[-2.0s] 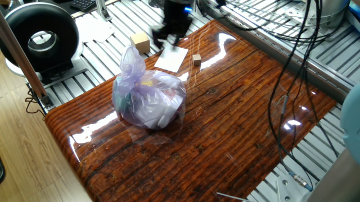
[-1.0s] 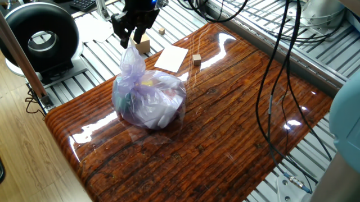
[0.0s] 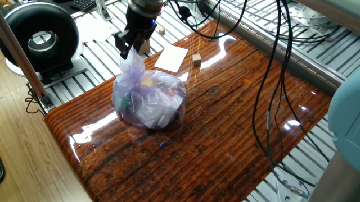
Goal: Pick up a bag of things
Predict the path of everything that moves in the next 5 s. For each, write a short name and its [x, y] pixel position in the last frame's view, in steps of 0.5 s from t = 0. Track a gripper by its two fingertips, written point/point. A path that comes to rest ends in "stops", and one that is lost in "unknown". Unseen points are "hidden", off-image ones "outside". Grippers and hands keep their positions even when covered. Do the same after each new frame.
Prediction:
gripper: [123, 57]/[135, 52] [122, 62]/[133, 56] [127, 65]/[138, 58] [138, 70]/[148, 62] [138, 77]/[148, 68] [132, 81]/[144, 72] [128, 80]/[140, 72] [128, 80]/[139, 72] [125, 80]/[137, 72] [123, 80]/[135, 72] [122, 79]/[134, 72]

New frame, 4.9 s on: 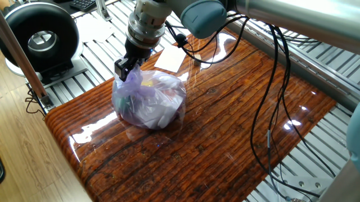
filled purple plastic bag: [147, 97] [147, 97] [147, 97] [147, 97] [147, 97] [147, 98] [148, 98] [148, 95] [142, 91] [135, 87] [132, 86]
gripper: [123, 79]/[134, 72] [123, 79]/[135, 72] [127, 82]/[140, 74] [129, 84]/[142, 76] [128, 86]/[141, 78] [127, 89]/[138, 82] [134, 88]/[135, 88] [131, 75]/[131, 74] [120, 66]/[120, 66] [111, 62]/[112, 62] [112, 57]/[112, 57]

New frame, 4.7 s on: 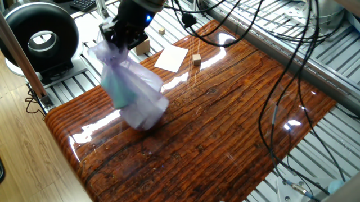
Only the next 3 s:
filled purple plastic bag: [132, 85] [132, 87] [131, 90] [133, 92] [142, 90] [149, 88] [150, 88]
gripper: [111, 60]/[112, 60] [113, 57]/[114, 57] [125, 60]/[125, 60] [136, 62]/[136, 62] [142, 62]/[142, 62] [150, 59]/[150, 59] [153, 56]/[153, 56]

